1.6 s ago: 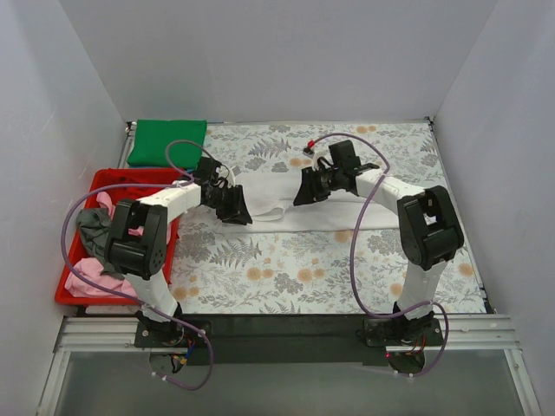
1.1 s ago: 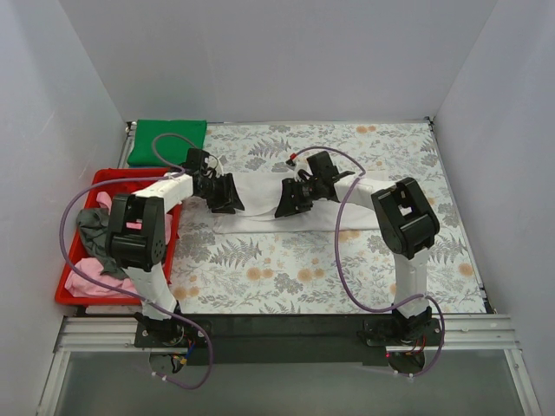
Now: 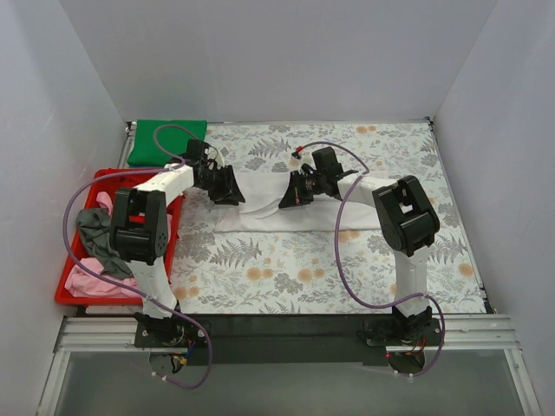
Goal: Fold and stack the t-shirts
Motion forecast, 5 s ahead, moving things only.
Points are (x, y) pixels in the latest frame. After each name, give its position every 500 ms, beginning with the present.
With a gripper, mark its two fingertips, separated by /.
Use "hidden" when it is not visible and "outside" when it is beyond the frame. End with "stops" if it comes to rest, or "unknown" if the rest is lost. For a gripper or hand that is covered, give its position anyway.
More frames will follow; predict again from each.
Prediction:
robot's left gripper: (238, 203)/(245, 201) (236, 211)/(243, 208) (257, 215)/(260, 214) (253, 214)/(255, 213) (250, 207)/(255, 206) (241, 212)/(249, 212) (238, 216)/(247, 216) (243, 214)/(246, 214) (243, 188)/(244, 187) (243, 176)/(245, 175) (239, 183)/(247, 182)
robot's right gripper: (279, 206)/(279, 206) (277, 202)/(277, 202) (282, 204)/(285, 205) (282, 203)/(285, 203) (285, 218)/(287, 218) (285, 218)/(287, 218) (285, 218)/(288, 217) (285, 218)/(287, 217) (285, 218)/(287, 217) (284, 218)/(287, 217) (307, 174)/(310, 172)

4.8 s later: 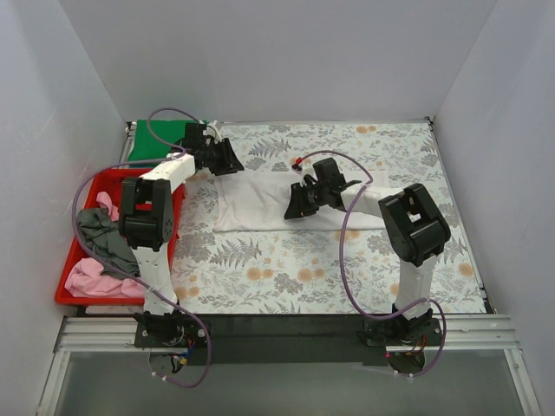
white t-shirt: (307, 201) (307, 201) (306, 200) (310, 188) (304, 192) (309, 196) (298, 214) (276, 218) (275, 217) (277, 210) (277, 191)
robot's left gripper: (237, 171)/(244, 168) (246, 206)/(253, 206) (239, 216)/(247, 216) (239, 185)/(248, 186) (239, 163)/(251, 165) (247, 178)/(259, 179) (249, 173)/(260, 173) (254, 154)/(266, 154) (250, 171)/(260, 172) (252, 201)/(261, 201) (257, 182)/(270, 182)
robot's right gripper: (285, 216)/(288, 215) (337, 161)/(340, 159) (362, 192)/(364, 190) (378, 195)/(381, 192) (361, 199)/(365, 195) (354, 213)/(355, 211) (318, 275)/(318, 269) (318, 191)/(320, 188) (297, 195)/(299, 194) (302, 183)/(303, 182) (303, 168)/(313, 160)

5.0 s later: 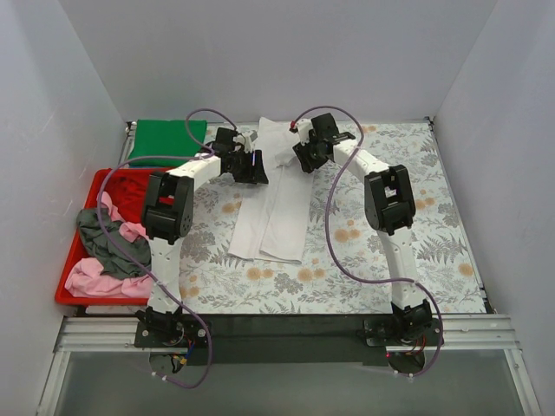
white t-shirt: (277, 191) (277, 191) (277, 191) (277, 191) (277, 191) (277, 191) (284, 204) (284, 204) (284, 204) (284, 207) (284, 199)
robot's left gripper: (257, 182)/(268, 182) (230, 157)/(248, 173) (225, 207)/(237, 222) (223, 211)/(235, 228) (223, 222)/(234, 238) (223, 223)/(234, 240) (242, 252)/(244, 273) (255, 260)/(255, 281) (257, 266)/(257, 275) (256, 272)/(256, 274) (258, 233)/(258, 235)
robot's right gripper: (303, 170)/(311, 164) (288, 170)/(297, 148) (295, 274)/(296, 260) (299, 267)/(299, 267) (288, 253)/(288, 253) (288, 259)/(288, 259) (306, 277)/(305, 262) (309, 282)/(306, 267) (301, 272)/(300, 269) (304, 278)/(304, 278) (305, 242)/(305, 242)

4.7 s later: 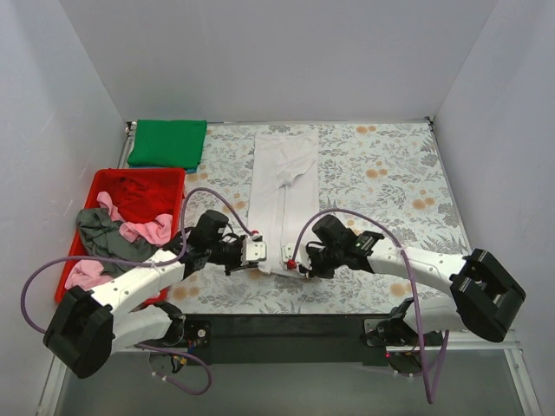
white t-shirt: (284, 205) (284, 192) (284, 184) (284, 179) stops
robot's left gripper: (258, 263)/(258, 266) (258, 213)/(259, 215) (262, 182)/(263, 183) (262, 175)/(262, 177) (248, 161)/(254, 170) (250, 196)/(256, 205) (263, 210)/(266, 217) (256, 217)/(259, 223) (248, 208)/(252, 218) (253, 213)/(255, 224) (255, 218)/(256, 221)
robot's right gripper: (306, 274)/(306, 274) (304, 221)/(304, 221) (304, 188)/(304, 188) (303, 182)/(303, 182) (306, 166)/(307, 161) (299, 210)/(300, 206) (300, 216)/(300, 215) (307, 220)/(308, 218) (314, 216)/(316, 208) (312, 226)/(311, 217) (312, 221)/(312, 221)

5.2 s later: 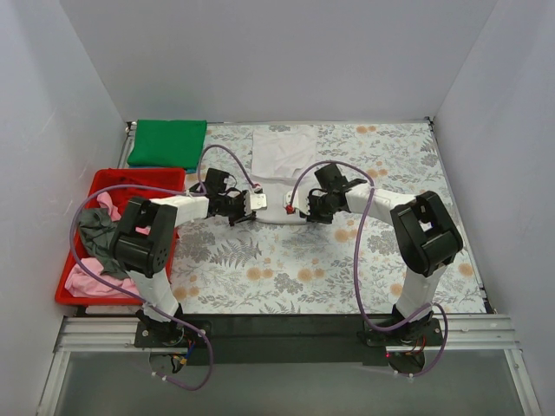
white t-shirt: (283, 179) (284, 162) (286, 217) (282, 227) (279, 214) (284, 225) (278, 220) (277, 218) (278, 218) stops
robot's left gripper: (255, 217)/(255, 219) (257, 187)/(258, 189) (254, 234)/(254, 236) (251, 204)/(251, 205) (253, 190)/(253, 191) (256, 204)/(256, 205) (244, 180)/(249, 185) (264, 218)/(269, 217) (263, 238)/(267, 232) (249, 199)/(256, 197) (214, 203)/(230, 196)
robot's right gripper: (312, 220)/(312, 220) (316, 188)/(316, 188) (323, 237)/(323, 237) (313, 202)/(313, 202) (310, 193)/(310, 193) (313, 202)/(313, 202) (311, 187)/(316, 174) (289, 215)/(295, 212) (295, 237)/(299, 241) (299, 210)/(305, 208) (259, 242)/(262, 230)

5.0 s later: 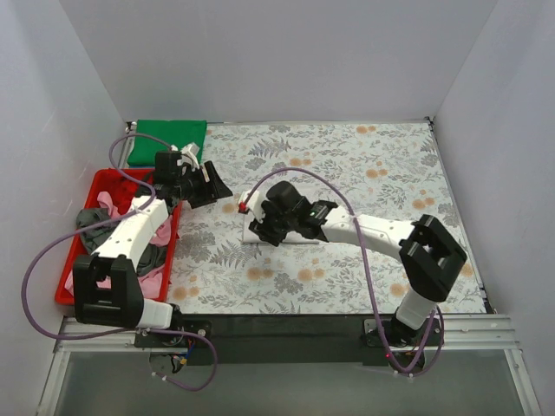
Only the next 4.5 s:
white t-shirt: (281, 216) (281, 216) (282, 214) (283, 211) (282, 212) (279, 210) (267, 186) (241, 154) (223, 141) (210, 129)
robot's left gripper: (216, 199)/(232, 192) (212, 211)/(229, 203) (212, 212)/(229, 203) (225, 215)/(243, 198) (243, 221)/(254, 202) (256, 215)/(259, 209) (248, 177)/(250, 176) (226, 143)/(228, 143) (213, 128)/(215, 128) (204, 116)/(206, 116)
robot's right gripper: (261, 237)/(266, 226) (248, 245)/(251, 233) (249, 238)/(249, 238) (252, 226)/(252, 226) (247, 222)/(247, 222) (242, 217)/(242, 217) (258, 211)/(271, 187) (304, 209)/(320, 188) stops

